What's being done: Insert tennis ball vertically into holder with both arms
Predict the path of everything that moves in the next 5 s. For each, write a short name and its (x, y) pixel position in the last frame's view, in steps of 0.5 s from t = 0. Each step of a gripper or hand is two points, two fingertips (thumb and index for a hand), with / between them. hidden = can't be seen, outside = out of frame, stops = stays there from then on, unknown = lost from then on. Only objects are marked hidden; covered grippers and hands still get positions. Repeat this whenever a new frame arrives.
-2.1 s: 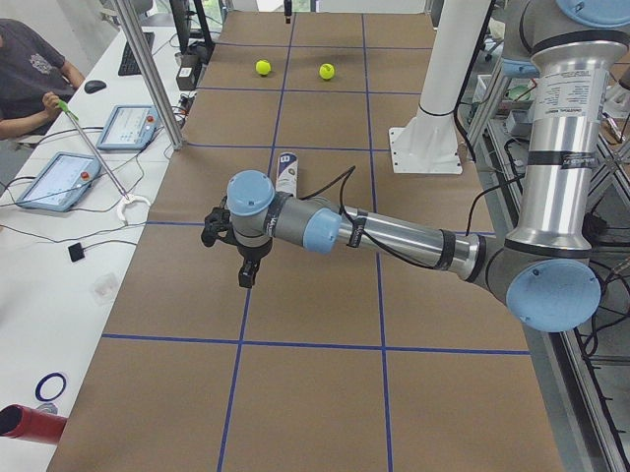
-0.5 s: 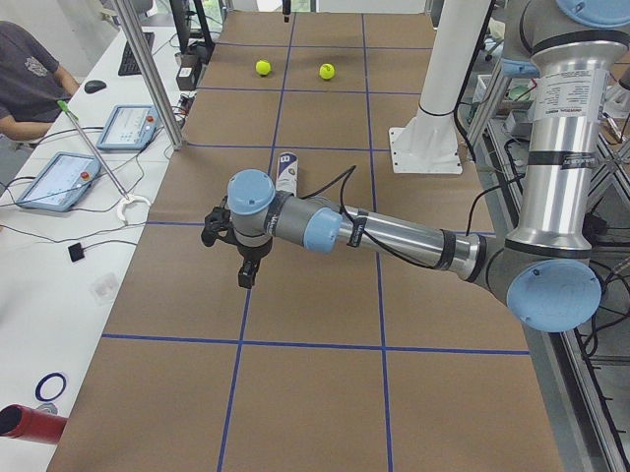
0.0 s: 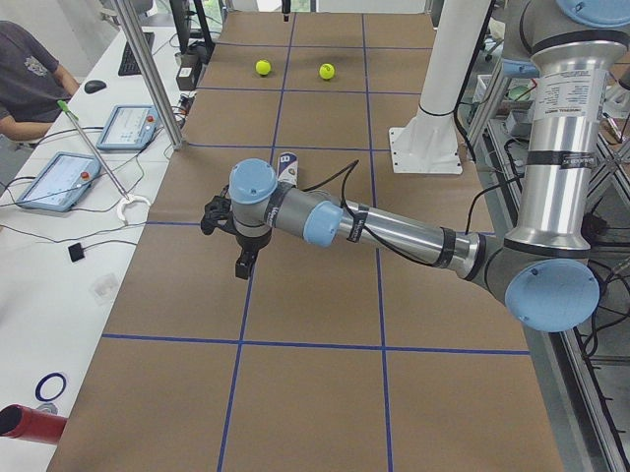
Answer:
robot's left gripper: (244, 269)/(259, 239) (231, 244)/(247, 217) (217, 233)/(237, 207) (217, 214)/(237, 193) (223, 183)/(241, 167) (237, 154)/(258, 140) (253, 142)/(275, 134) (264, 139)/(287, 136) (271, 145)/(294, 148) (279, 152)/(301, 156) (279, 152)/(302, 156)

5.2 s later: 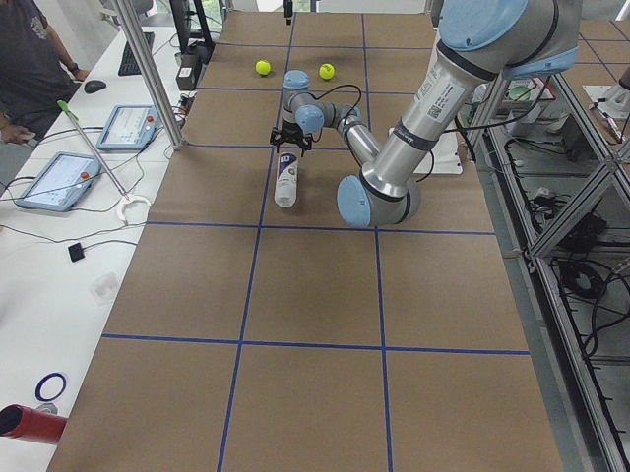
human hand on the left: (33, 134)/(33, 144) outside outside outside (67, 80)/(75, 87) (67, 76)/(75, 83) (68, 71)/(75, 80) (66, 72)/(74, 80) (62, 76)/(70, 83) (56, 81)/(63, 88) (51, 87)/(57, 94)
human hand on the right: (80, 79)/(88, 76) (69, 73)/(77, 71) (59, 69)/(67, 67) (60, 80)/(67, 82) (61, 92)/(67, 97) (60, 86)/(67, 93) (59, 77)/(67, 87) (58, 87)/(65, 94) (58, 92)/(63, 97) stops

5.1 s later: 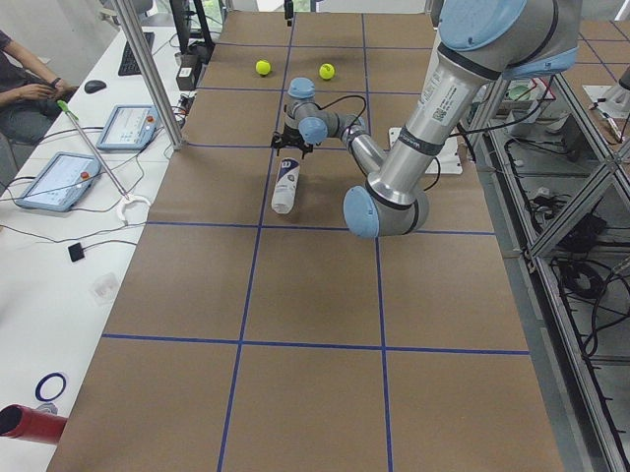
clear tennis ball can: (285, 186) (285, 186) (285, 186) (285, 186) (285, 186) (285, 185) (285, 175) (284, 166) (283, 150) (284, 127) (292, 117)
human hand on the left: (50, 88)/(56, 94) (52, 95)/(57, 103) (55, 103)/(58, 111) stops
human hand on the right: (57, 92)/(61, 98) (66, 86)/(71, 91) (75, 80)/(81, 84) stops
robot's left gripper: (280, 156)/(302, 159) (279, 158)/(302, 161) (279, 162)/(302, 165) (280, 165)/(302, 168) (280, 166)/(302, 170) (280, 166)/(302, 170) (281, 167)/(301, 171) (280, 158)/(299, 162) (275, 126)/(295, 128) (268, 98)/(286, 96) (277, 91)/(295, 85)

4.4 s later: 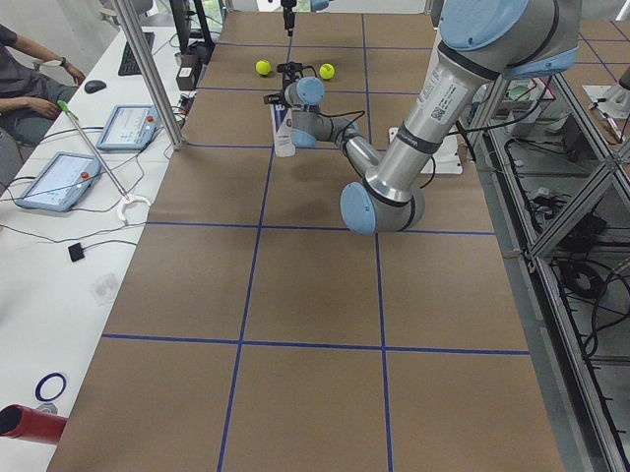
clear tennis ball can: (282, 129) (290, 120) (298, 111) (299, 112) (299, 112) (299, 113) (299, 114) (299, 115) (300, 117) (303, 118) (305, 120)
yellow tennis ball: (327, 71) (327, 71) (327, 71) (327, 71) (327, 71) (327, 71) (327, 71) (326, 72) (322, 72) (312, 69) (304, 65)
robot's left gripper: (270, 102)/(289, 101) (272, 92)/(291, 87) (286, 91)/(303, 84) (287, 92)/(305, 85) (287, 93)/(305, 86) (287, 93)/(305, 86) (287, 94)/(305, 87) (287, 95)/(305, 88) (289, 100)/(306, 92) (292, 100)/(310, 93) (295, 102)/(313, 94)
robot's right gripper: (290, 34)/(287, 28) (290, 36)/(287, 30) (293, 45)/(292, 38) (308, 61)/(306, 52) (322, 68)/(319, 58) (325, 69)/(322, 58) (328, 72)/(325, 62) (330, 75)/(327, 66) (326, 75)/(323, 68) (313, 70)/(311, 64) (300, 64)/(301, 59)

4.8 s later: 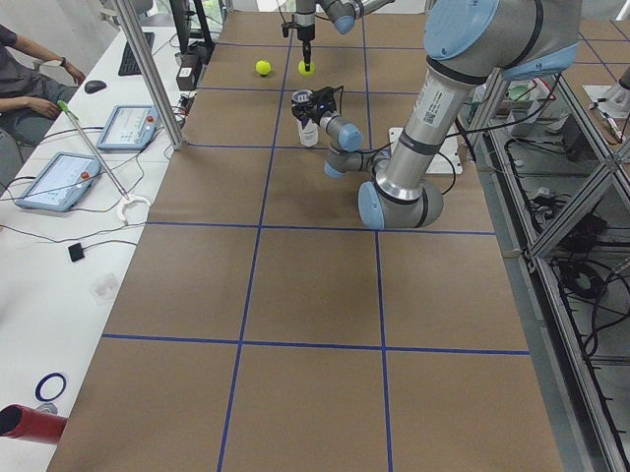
yellow tennis ball: (306, 67) (301, 63) (296, 59) (291, 55) (292, 56) (294, 67) (298, 79) (301, 88) (302, 90) (304, 100) (306, 118)
robot's right gripper: (304, 68)/(304, 62) (295, 61)/(297, 56) (292, 58)/(295, 54) (290, 56)/(294, 53) (290, 57)/(295, 54) (292, 66)/(297, 63) (297, 82)/(302, 78) (300, 91)/(305, 86) (301, 93)/(305, 88) stops

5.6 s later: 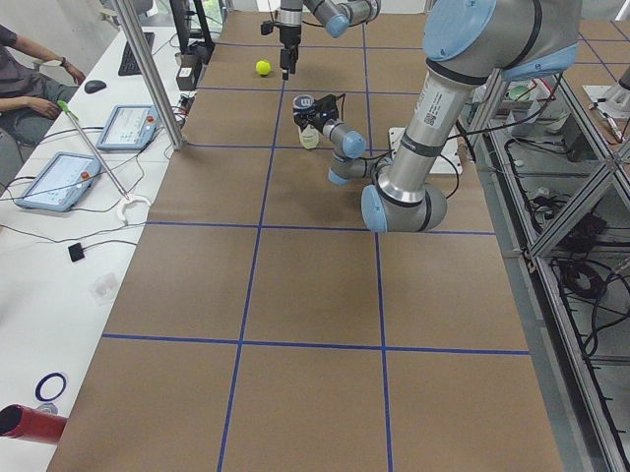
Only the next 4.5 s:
yellow tennis ball: (263, 68) (263, 68) (263, 68) (263, 68) (263, 68) (263, 68) (264, 67) (270, 65) (275, 63) (280, 62)
robot's right gripper: (281, 70)/(287, 64) (268, 55)/(273, 48) (256, 56)/(260, 47) (254, 60)/(258, 50) (260, 68)/(262, 56) (262, 71)/(264, 60) (263, 72)/(265, 62) (260, 68)/(261, 60) (269, 61)/(272, 56) (285, 73)/(290, 69)

